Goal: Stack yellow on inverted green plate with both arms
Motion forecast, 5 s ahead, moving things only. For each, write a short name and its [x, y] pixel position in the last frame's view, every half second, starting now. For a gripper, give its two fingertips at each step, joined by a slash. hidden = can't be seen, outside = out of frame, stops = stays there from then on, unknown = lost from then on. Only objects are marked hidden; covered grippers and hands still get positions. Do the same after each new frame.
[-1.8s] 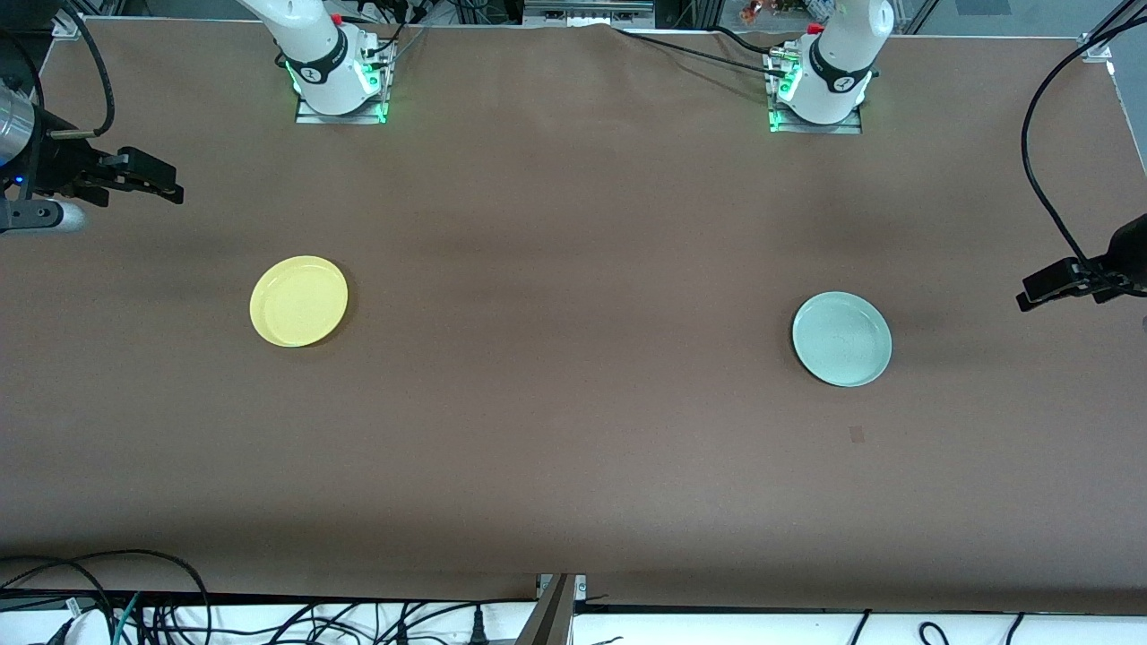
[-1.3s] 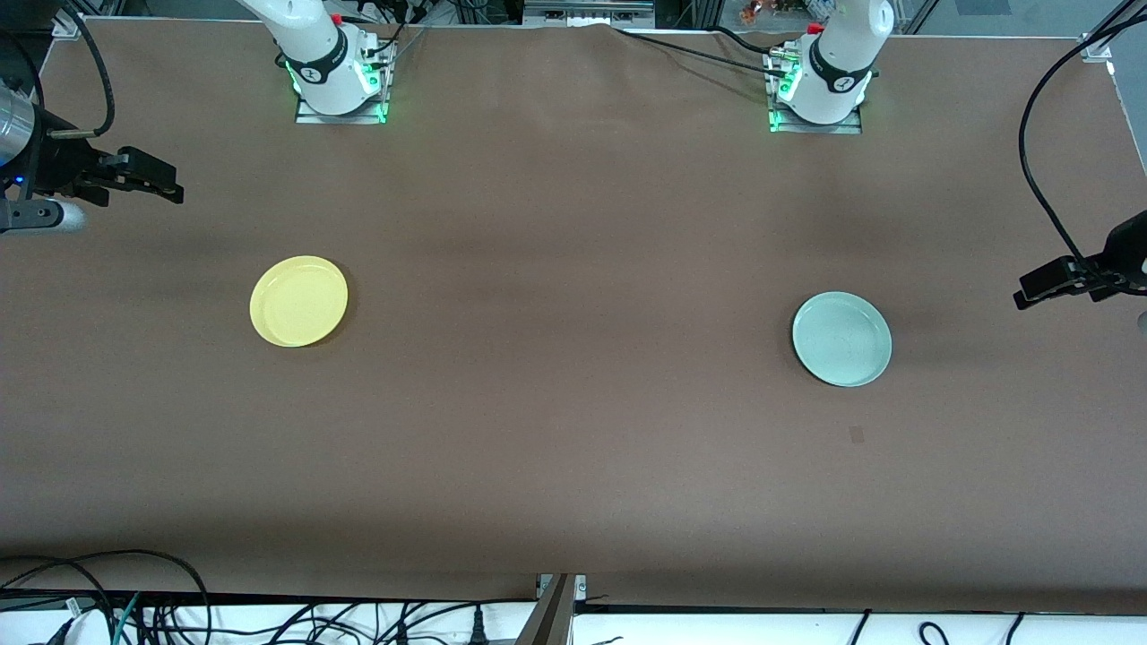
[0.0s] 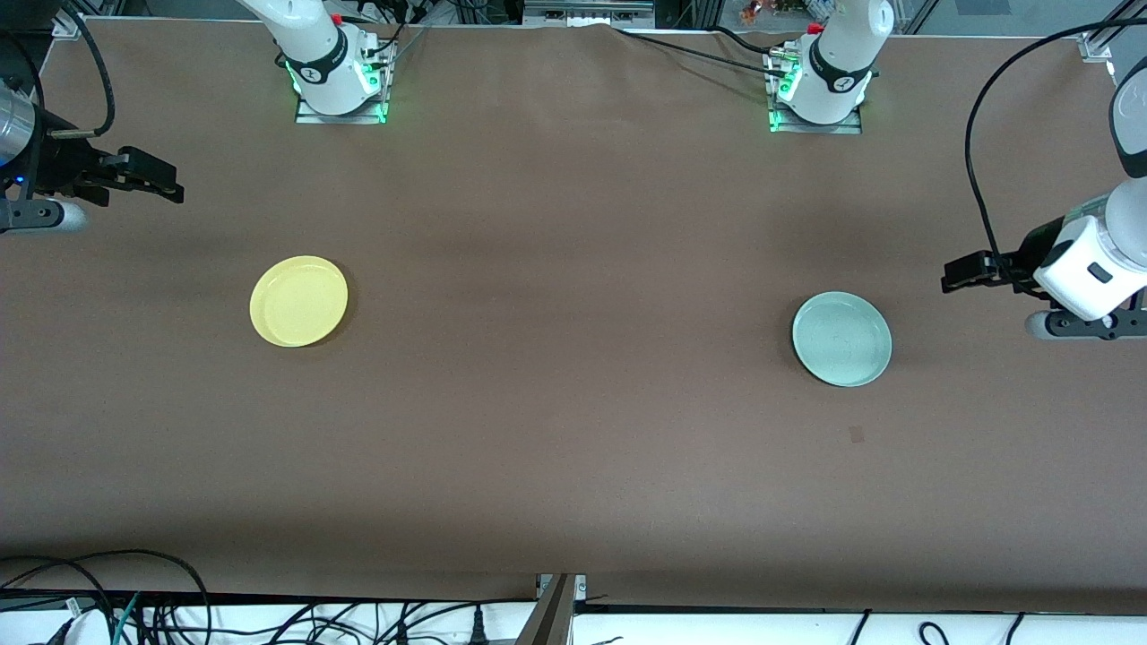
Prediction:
robot's left gripper: [945, 284]/[1011, 284] [944, 276]/[1011, 277] [947, 272]/[1017, 273] [936, 275]/[1003, 272] [919, 297]/[983, 294] [895, 325]/[951, 321] [860, 340]/[909, 337] [863, 336]/[910, 334] [871, 331]/[917, 329] [873, 329]/[900, 330] [888, 333]/[890, 333]
robot's right gripper: [109, 199]/[177, 196] [109, 199]/[177, 196] [110, 199]/[177, 196] [110, 199]/[177, 196] [110, 198]/[178, 196] [110, 198]/[178, 195] [110, 198]/[178, 195] [104, 197]/[172, 195] [87, 195]/[154, 196] stops

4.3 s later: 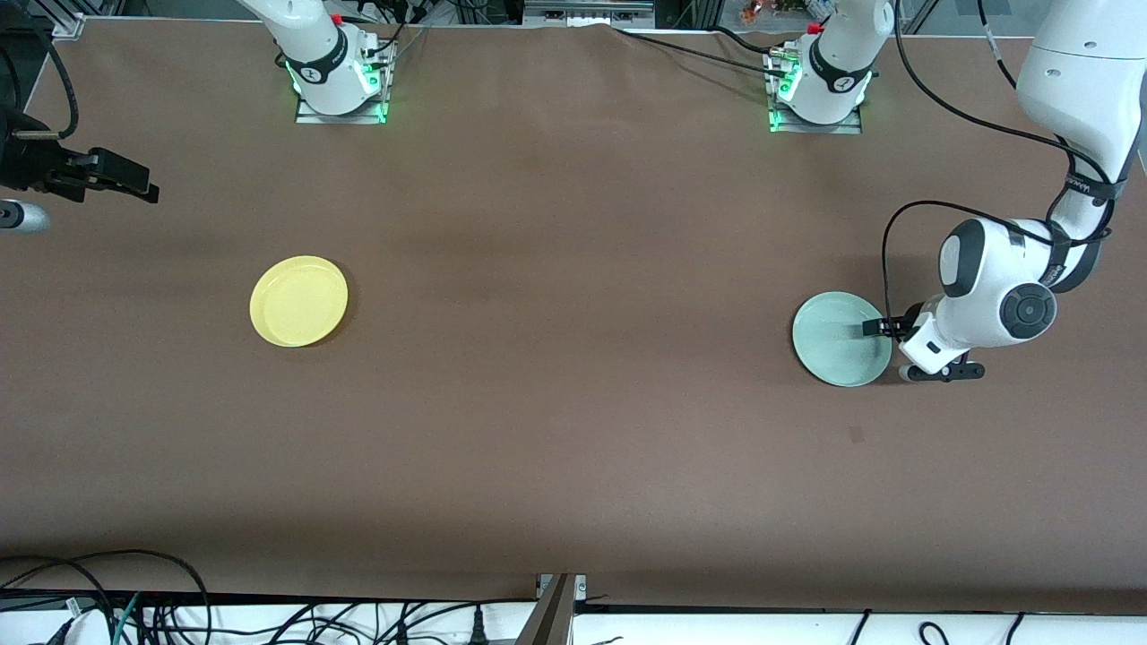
pale green plate: [842, 339] [842, 342] [842, 345] [838, 347] [764, 344] [699, 344] [644, 346] [617, 345] [590, 344] [566, 339] [553, 324]
robot's left gripper: [867, 330]/[910, 329] [882, 331]/[892, 331] [893, 340]/[895, 341] [897, 352]/[899, 353] [829, 356]/[831, 357] [762, 351]/[764, 352] [681, 334]/[682, 334] [642, 333]/[643, 333] [594, 322]/[594, 322] [572, 316]/[573, 315] [563, 301]/[563, 301]

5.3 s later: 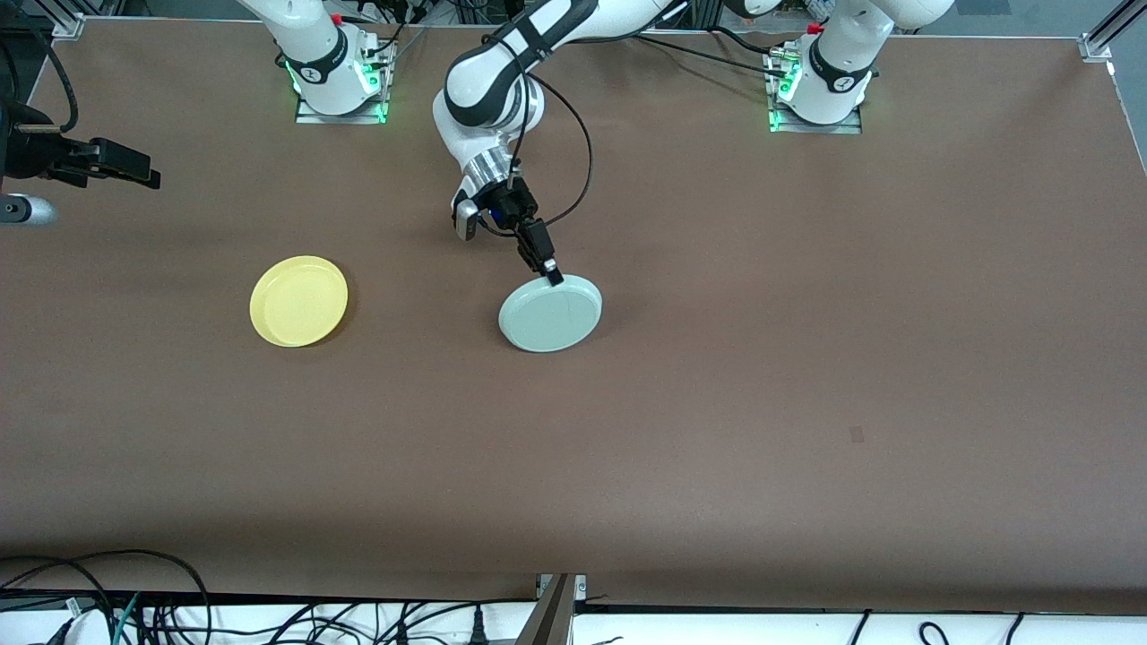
yellow plate: [299, 301] [299, 301] [299, 301] [299, 301] [299, 301] [299, 301] [299, 301] [299, 301] [299, 301] [313, 308] [336, 318]
robot's left gripper: [557, 287]/[560, 284] [530, 264]/[546, 252] [483, 251]/[512, 251] [483, 273]/[525, 275] [502, 294]/[555, 293] [574, 298]/[633, 301] [685, 288]/[753, 295] [816, 250]/[890, 263] [932, 213]/[1008, 228] [947, 213]/[1018, 228] [960, 217]/[1032, 230]
robot's right gripper: [88, 180]/[155, 182] [90, 177]/[156, 179] [88, 178]/[154, 179] [78, 181]/[144, 185] [54, 190]/[118, 198] [66, 224]/[128, 235] [137, 287]/[189, 297] [209, 297]/[251, 301] [238, 302]/[264, 302] [258, 304]/[258, 305] [264, 310]/[265, 310]

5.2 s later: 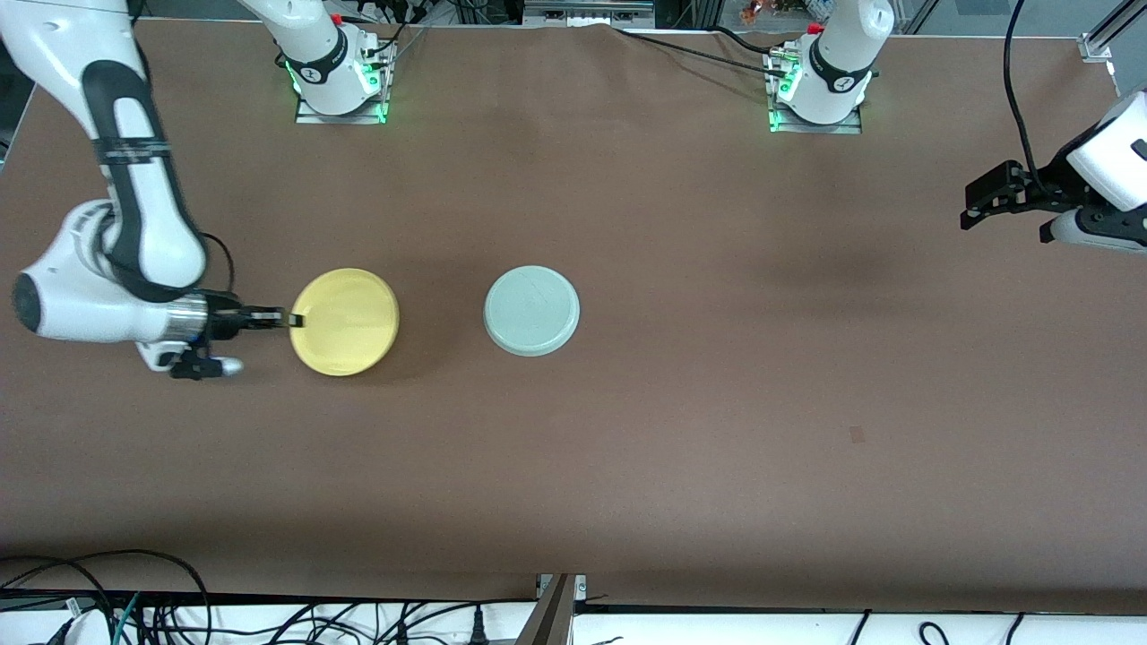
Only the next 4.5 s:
yellow plate: [344, 322] [425, 312] [506, 301] [525, 297] stops
robot's right gripper: [299, 321]/[300, 321] [437, 318]/[438, 318] [472, 311]/[472, 311] [476, 310]/[476, 309] [479, 310]/[481, 309] [438, 336]/[471, 326] [273, 328]/[327, 318] [109, 263]/[174, 259] [109, 256]/[180, 250] [48, 212]/[121, 213]

